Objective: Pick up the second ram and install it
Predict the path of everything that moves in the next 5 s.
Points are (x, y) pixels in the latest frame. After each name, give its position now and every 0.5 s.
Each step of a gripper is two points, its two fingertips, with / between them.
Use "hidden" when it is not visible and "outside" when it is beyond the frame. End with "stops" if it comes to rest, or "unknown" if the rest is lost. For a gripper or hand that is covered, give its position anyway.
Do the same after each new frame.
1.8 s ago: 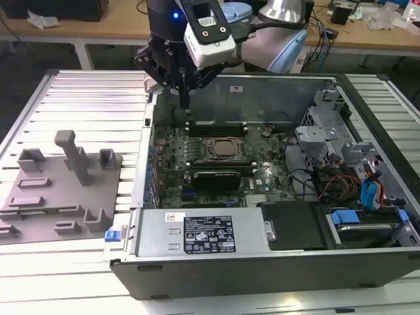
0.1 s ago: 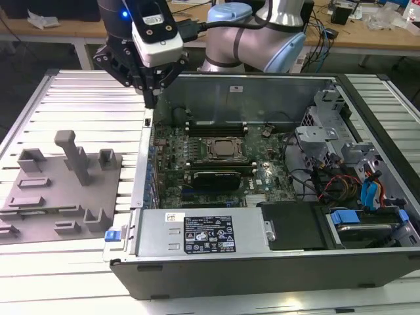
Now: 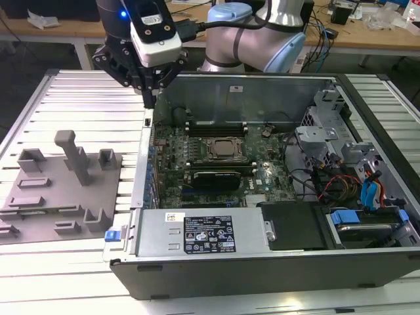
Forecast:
gripper: (145, 110)/(144, 110) (139, 110)/(139, 110) (134, 110)/(134, 110) (127, 110)/(127, 110) (123, 110)/(122, 110) (115, 110)/(115, 110) (110, 110)/(110, 110) (98, 110)/(98, 110) (89, 110)/(88, 110) (74, 111)/(74, 111) (66, 111)/(66, 111)

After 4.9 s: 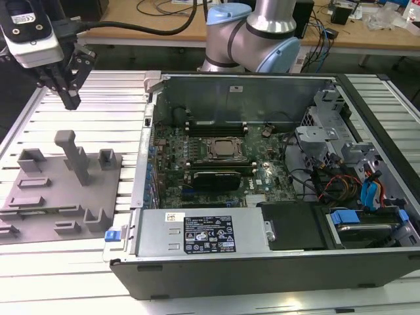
gripper: (69, 111)/(68, 111) (57, 111)/(56, 111) (50, 112)/(50, 112) (44, 112)/(44, 112) (40, 112)/(40, 112) (34, 112)/(34, 112) (26, 113)/(25, 113) (20, 117)/(20, 117) (15, 125)/(14, 125) (10, 131)/(9, 131) (10, 131)/(9, 131)

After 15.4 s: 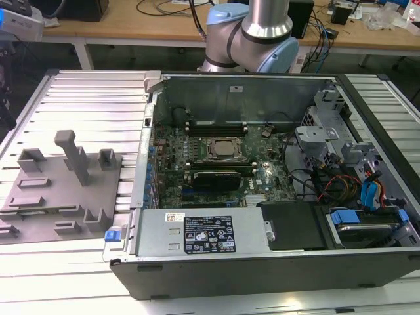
gripper: (0, 132)/(0, 132) outside outside outside outside outside outside (0, 132)/(0, 132) (1, 132)/(1, 132) (1, 132)/(0, 132) (6, 125)/outside

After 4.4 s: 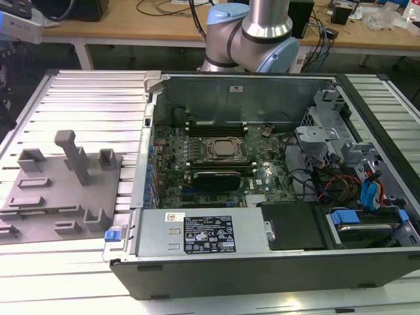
gripper: (1, 132)/(1, 132) (5, 126)/outside (8, 122)/outside (8, 127)/outside (11, 135)/outside (12, 137)/outside (13, 138)/outside (14, 139)/(0, 158) (14, 140)/(1, 159) stops

